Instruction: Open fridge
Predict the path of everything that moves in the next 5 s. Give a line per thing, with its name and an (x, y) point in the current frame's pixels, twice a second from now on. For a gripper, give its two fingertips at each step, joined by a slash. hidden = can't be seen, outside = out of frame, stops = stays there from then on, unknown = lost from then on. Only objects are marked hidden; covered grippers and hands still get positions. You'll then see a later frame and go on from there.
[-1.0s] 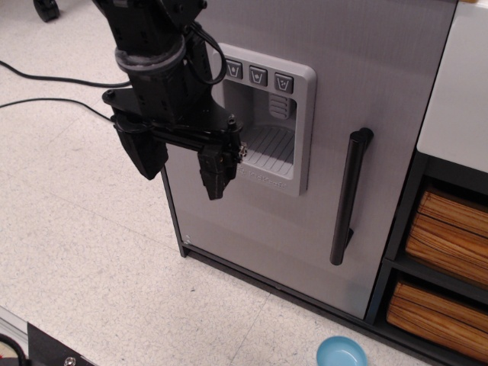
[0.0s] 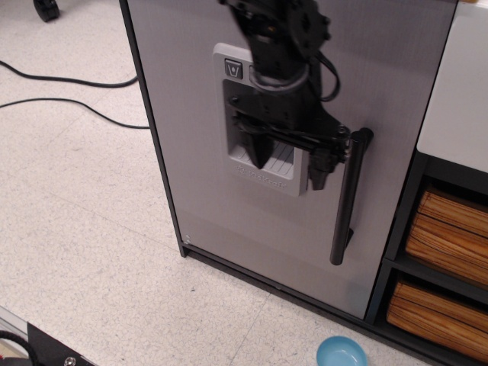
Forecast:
gray fridge door with black handle: (284, 136) (284, 136) (284, 136) (284, 135) (276, 143) (258, 158) stops
black robot gripper: (260, 169)/(318, 189) (313, 156)/(372, 174) (338, 149)/(396, 167) (345, 146)/(376, 154) (323, 169)/(346, 177) (263, 188)/(292, 200) (191, 185)/(247, 205) (291, 258)/(360, 297) (368, 278)/(435, 314) (408, 250)/(476, 283) (396, 214)/(464, 244)

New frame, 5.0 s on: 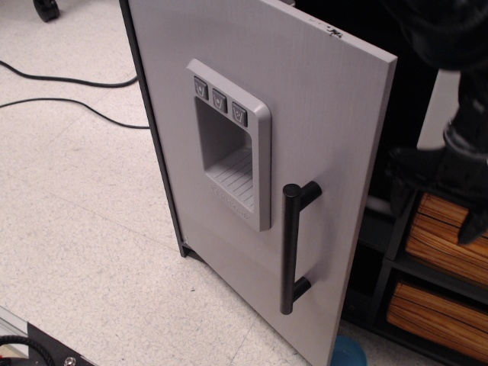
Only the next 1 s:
gray fridge door with black handle: (261, 156) (249, 162) (207, 166)
black robot gripper: (396, 214)/(464, 244) (339, 170)/(399, 192) (250, 179)/(310, 199)

